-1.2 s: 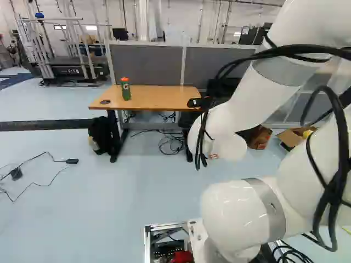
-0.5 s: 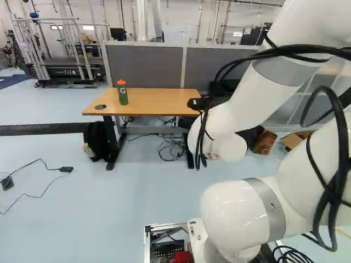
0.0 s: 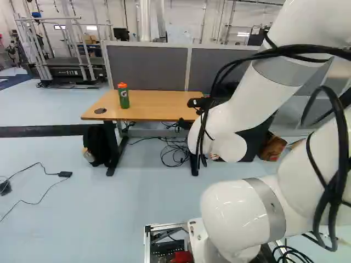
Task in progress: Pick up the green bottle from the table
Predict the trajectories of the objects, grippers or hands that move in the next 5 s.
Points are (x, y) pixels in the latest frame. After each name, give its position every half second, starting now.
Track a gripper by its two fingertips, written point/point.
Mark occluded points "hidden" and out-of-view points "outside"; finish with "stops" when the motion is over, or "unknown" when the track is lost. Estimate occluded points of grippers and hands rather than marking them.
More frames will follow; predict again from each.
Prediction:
green bottle with orange cap: (124, 96) (135, 97) (147, 98) (159, 99) (171, 102) (179, 105) (182, 109) stops
robot's right gripper: (179, 117)/(203, 116) (179, 117)/(203, 116) (179, 117)/(203, 116) (179, 117)/(203, 116) (179, 117)/(203, 116) (179, 117)/(203, 116) (178, 115)/(201, 115) (174, 111)/(196, 110) (172, 108)/(193, 107) (171, 109)/(191, 108) (170, 107)/(190, 106)

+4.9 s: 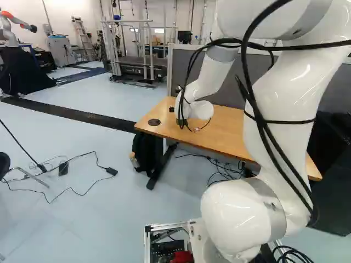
green bottle with orange cap: (182, 110) (182, 110) (182, 108) (183, 105) (184, 101) (186, 97) (188, 94) (190, 94) (191, 98) (192, 109) (194, 120)
robot's right gripper: (170, 107)/(190, 107) (173, 107)/(187, 106) (179, 106)/(180, 106) (180, 101)/(180, 101) (180, 96)/(181, 96) (182, 92)/(182, 92) (184, 88)/(184, 88) (185, 87)/(186, 87) (186, 90)/(186, 90) (188, 101)/(188, 101) (190, 113)/(190, 113)

